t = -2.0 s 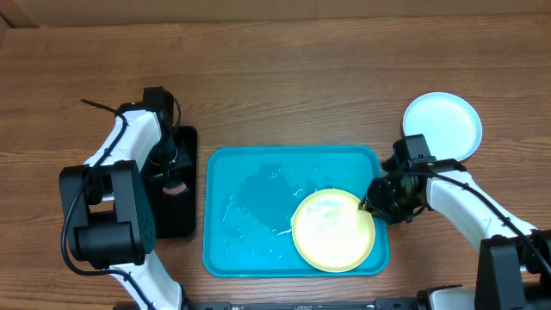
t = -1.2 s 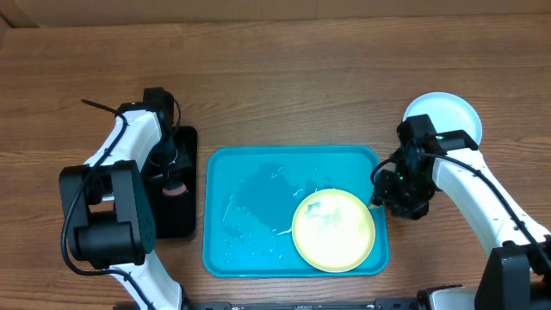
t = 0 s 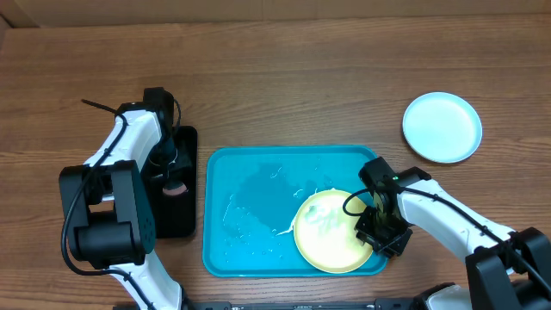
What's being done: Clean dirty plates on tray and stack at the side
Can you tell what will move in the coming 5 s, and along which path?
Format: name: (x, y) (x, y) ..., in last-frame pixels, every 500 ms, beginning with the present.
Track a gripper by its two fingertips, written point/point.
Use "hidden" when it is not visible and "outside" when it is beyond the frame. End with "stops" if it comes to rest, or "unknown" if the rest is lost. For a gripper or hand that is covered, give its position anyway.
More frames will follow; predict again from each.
yellow plate: (335, 231) (321, 208) (315, 194) (314, 210) (308, 216) (299, 216) (295, 214) (297, 209) stops
pink and green sponge: (175, 186) (175, 186) (175, 186) (175, 181) (179, 163) (235, 162) (273, 168) (283, 182) (288, 197) (299, 213) (288, 207)
robot's left gripper: (172, 179)/(172, 179) (172, 179)/(172, 179) (173, 179)/(173, 179) (176, 174)/(176, 174) (170, 154)/(170, 154) (239, 156)/(239, 156) (276, 171)/(276, 171) (285, 182)/(285, 183) (290, 200)/(290, 200) (310, 219)/(311, 219) (289, 205)/(289, 205)
robot's right gripper: (365, 245)/(376, 252) (357, 223)/(357, 223) (354, 201)/(354, 201) (352, 215)/(352, 215) (349, 216)/(349, 216) (336, 207)/(336, 207) (332, 209)/(332, 209) (336, 204)/(336, 204) stops

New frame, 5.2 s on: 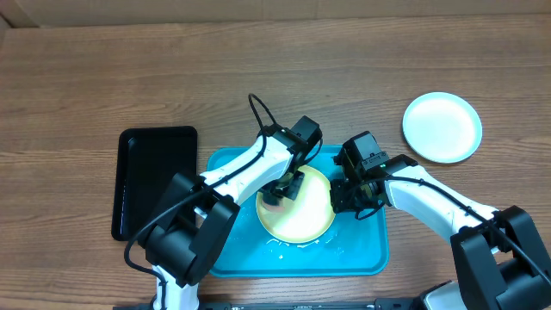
yellow plate: (296, 204) (292, 199) (297, 204) (301, 207) (298, 203) (301, 203) (302, 208) (302, 211) (302, 214) (303, 215) (304, 218)
pink and green sponge: (275, 199) (271, 191) (285, 197) (291, 201) (278, 194) (292, 188) (283, 190) (258, 175) (229, 166) (194, 178) (189, 187)
robot's left gripper: (273, 192)/(273, 192) (268, 182)/(268, 183) (304, 189)/(304, 189) (287, 204)/(287, 204) (277, 186)/(277, 186) (308, 188)/(308, 188) (273, 184)/(273, 184) (273, 162)/(273, 162) (220, 153)/(220, 153) (192, 180)/(192, 180) (185, 187)/(185, 187)
robot's right gripper: (336, 205)/(336, 205) (334, 203)/(335, 203) (341, 205)/(341, 205) (340, 207)/(340, 207) (339, 207)/(339, 207) (341, 208)/(341, 208) (340, 208)/(340, 208) (339, 210)/(339, 210) (341, 211)/(341, 211) stops

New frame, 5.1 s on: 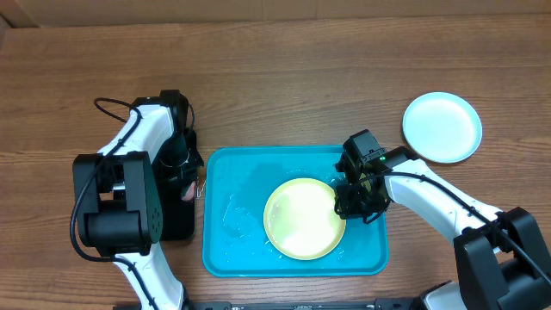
yellow plate: (305, 219) (306, 220) (305, 218) (304, 202) (320, 178) (324, 187) (335, 170) (336, 153) (303, 166) (316, 163) (373, 136)
pink and green sponge: (189, 189) (189, 184) (188, 177) stops
robot's left gripper: (180, 189)/(187, 186) (163, 187)/(190, 176) (167, 166)/(200, 155) (177, 148)/(219, 138) (180, 143)/(221, 132) stops
robot's right gripper: (343, 214)/(344, 214) (345, 216)/(345, 216) (342, 212)/(342, 212) (340, 197)/(340, 197) (363, 162)/(363, 162) (352, 167)/(352, 167) (348, 152)/(348, 152) (343, 134)/(343, 133) (328, 140)/(329, 140) (335, 156)/(336, 156) (319, 142)/(320, 142)

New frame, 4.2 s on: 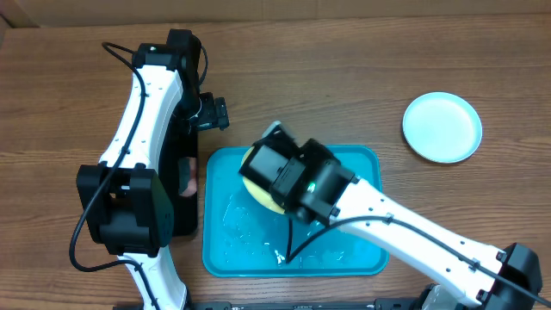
yellow plate: (282, 178) (339, 152) (396, 126) (454, 114) (457, 122) (438, 117) stops
robot's left gripper: (180, 139)/(221, 129) (180, 140)/(221, 131) (180, 140)/(221, 131) (180, 140)/(221, 131) (178, 139)/(219, 131) (177, 140)/(219, 132) (177, 141)/(219, 133) (169, 134)/(212, 127) (98, 108)/(158, 92) (36, 187)/(106, 157) (47, 200)/(116, 172)
robot's right gripper: (315, 155)/(315, 155) (303, 161)/(303, 161) (378, 123)/(378, 123) (487, 145)/(488, 145) (479, 156)/(479, 156) (462, 149)/(462, 150) (457, 144)/(468, 155) (456, 92)/(482, 106) (407, 89)/(453, 99) (389, 87)/(437, 90) (389, 88)/(438, 90)

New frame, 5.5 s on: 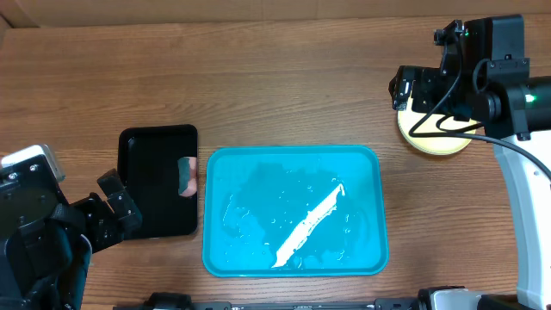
robot's right gripper: (389, 88)/(438, 90) (390, 77)/(437, 83) (388, 83)/(435, 93) (392, 77)/(439, 86) (416, 68)/(469, 77) (427, 129)/(479, 134) (425, 159)/(473, 158) (421, 165)/(466, 161) (416, 166)/(460, 162) (402, 173)/(443, 174) (397, 176)/(439, 174)

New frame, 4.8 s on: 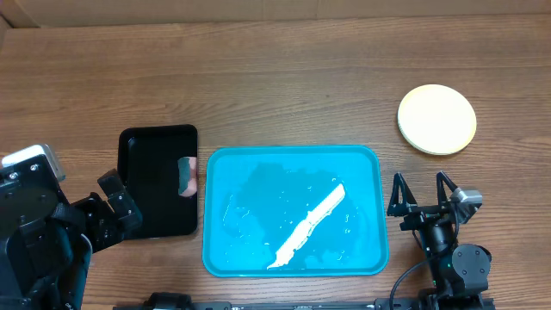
robot's left gripper: (48, 204)/(117, 175) (48, 204)/(117, 175) (48, 204)/(117, 175) (48, 204)/(117, 175) (49, 206)/(117, 178) (37, 120)/(103, 90) (125, 135)/(167, 122) (139, 167)/(171, 162) (143, 172)/(175, 168) (166, 174)/(206, 176) (176, 183)/(217, 185)

